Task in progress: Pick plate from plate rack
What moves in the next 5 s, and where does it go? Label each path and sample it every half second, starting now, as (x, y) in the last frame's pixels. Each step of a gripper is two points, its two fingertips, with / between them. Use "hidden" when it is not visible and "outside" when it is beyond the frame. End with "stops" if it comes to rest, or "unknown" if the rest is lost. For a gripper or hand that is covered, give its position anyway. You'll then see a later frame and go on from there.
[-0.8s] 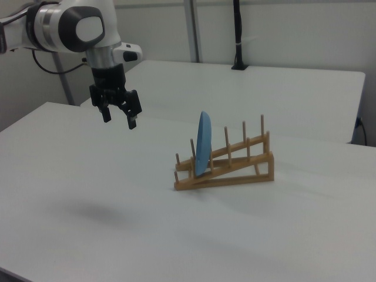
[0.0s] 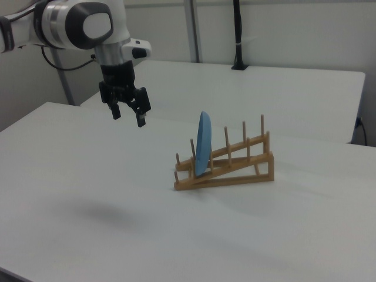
blue plate: (203, 144) (203, 144) (203, 144) (203, 144) (204, 144) (205, 144) (207, 144) (207, 145) (206, 139) (203, 126) (201, 113)
gripper: (142, 125)/(119, 119) (144, 123)/(121, 117) (168, 96)/(146, 95) (200, 103)/(179, 108) (214, 115)/(197, 121) (213, 117)/(205, 120) (215, 117)/(205, 121) (216, 118)/(204, 123) (218, 123)/(209, 127) (214, 113)/(212, 114) (213, 93)/(211, 94)

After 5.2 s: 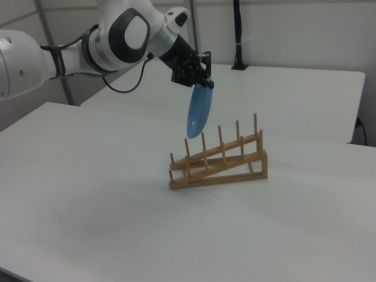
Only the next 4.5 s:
blue plate: (200, 108) (192, 144) (184, 181) (178, 209) (173, 212) (169, 215) (153, 212) (143, 209) stops
gripper: (213, 86)/(211, 87) (202, 113)/(200, 113) (198, 168)/(196, 167) (213, 218)/(211, 217) (227, 236)/(224, 234) (206, 223)/(204, 223) (180, 212)/(178, 211) (183, 210)/(160, 204) (157, 162)/(131, 155) (134, 135)/(110, 130)

